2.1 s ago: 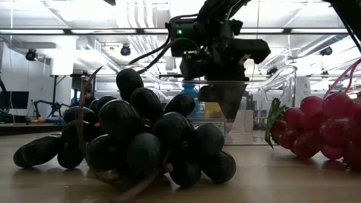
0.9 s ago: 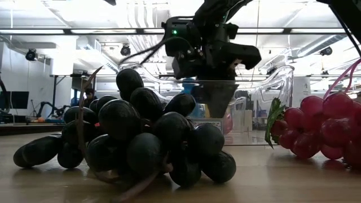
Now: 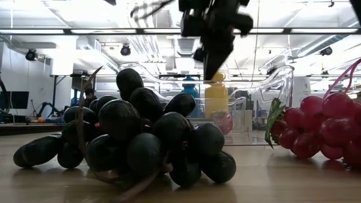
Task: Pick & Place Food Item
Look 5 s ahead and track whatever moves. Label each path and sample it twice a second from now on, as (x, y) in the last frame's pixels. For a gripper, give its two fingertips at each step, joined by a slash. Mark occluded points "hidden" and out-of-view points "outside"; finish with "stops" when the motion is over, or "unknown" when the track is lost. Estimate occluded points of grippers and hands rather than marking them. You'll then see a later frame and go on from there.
robot's left gripper: (116, 7)/outside (116, 6)/outside (112, 15)/outside (84, 44)/(99, 26) (41, 31)/(66, 14) outside/(8, 29) outside outside outside outside outside/(17, 101)
robot's right gripper: (208, 78)/(208, 78) (218, 27)/(218, 27) (239, 12)/(239, 12) (252, 2)/(252, 2) outside outside outside outside stops

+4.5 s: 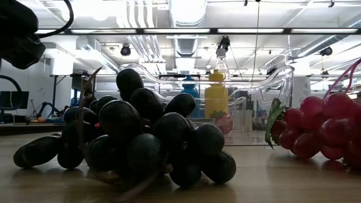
round pull-tab tuna can: hidden hidden hidden (47, 129) (47, 129) (47, 129) (46, 129) (43, 129) (42, 129) (41, 120) (51, 116)
robot's left gripper: outside outside/(17, 101) (54, 116)/(72, 107) (71, 114)/(90, 105) (42, 99)/(56, 96) (46, 107)/(50, 107) (44, 110)/(44, 110) (34, 118)/(34, 118) (38, 115)/(38, 115) (33, 117)/(33, 117) (22, 128)/(22, 128)

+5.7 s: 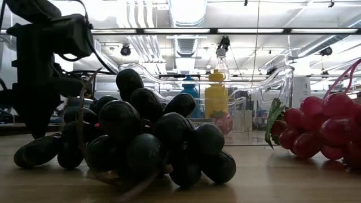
robot's left gripper: (39, 140)/(39, 140) (43, 137)/(43, 137) (67, 111)/(67, 111) (68, 76)/(68, 76) (78, 63)/(78, 63) (88, 59)/(89, 59) (74, 70)/(73, 64) (73, 72)/(62, 66) (75, 73)/(64, 67) (89, 73)/(78, 69) (93, 91)/(69, 85)

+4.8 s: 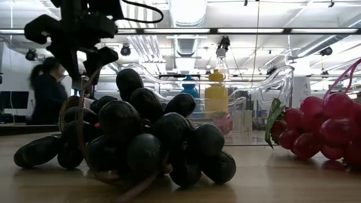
round pull-tab tuna can: (80, 117) (80, 117) (80, 117) (83, 116) (91, 105) (111, 70) (149, 38) (180, 55) (189, 77) (195, 84) (189, 92)
robot's left gripper: (95, 85)/(77, 81) (97, 99)/(70, 94) (91, 112)/(68, 108) (92, 111)/(79, 110) (99, 104)/(88, 103) (117, 63)/(110, 61) (144, 41)/(146, 28) (180, 55)/(184, 39) (182, 77)/(186, 62) (189, 84)/(192, 64) (187, 90)/(191, 62)

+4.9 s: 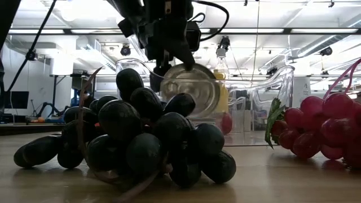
round pull-tab tuna can: (190, 91) (186, 93) (181, 94) (177, 96) stops
robot's left gripper: (187, 89)/(191, 64) (186, 96)/(192, 62) (184, 90)/(187, 72) (186, 85)/(188, 71) (179, 75)/(181, 62) (179, 73)/(179, 61) (176, 80)/(176, 67) (177, 80)/(176, 63) (182, 84)/(182, 66) (184, 87)/(185, 74) (184, 87)/(184, 77)

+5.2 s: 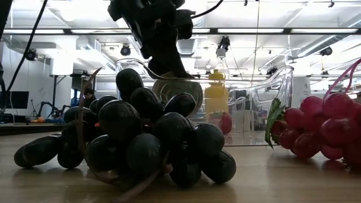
round pull-tab tuna can: (177, 96) (181, 85) (196, 71) (221, 68) (239, 87) (240, 106) (238, 113) (240, 114) stops
robot's left gripper: (183, 85)/(184, 76) (184, 76)/(186, 65) (196, 64)/(200, 49) (215, 62)/(221, 44) (236, 77)/(242, 58) (236, 94)/(243, 77) (231, 103)/(241, 78) (226, 103)/(238, 81) (227, 91)/(239, 68) (219, 66)/(225, 37) (219, 54)/(220, 28)

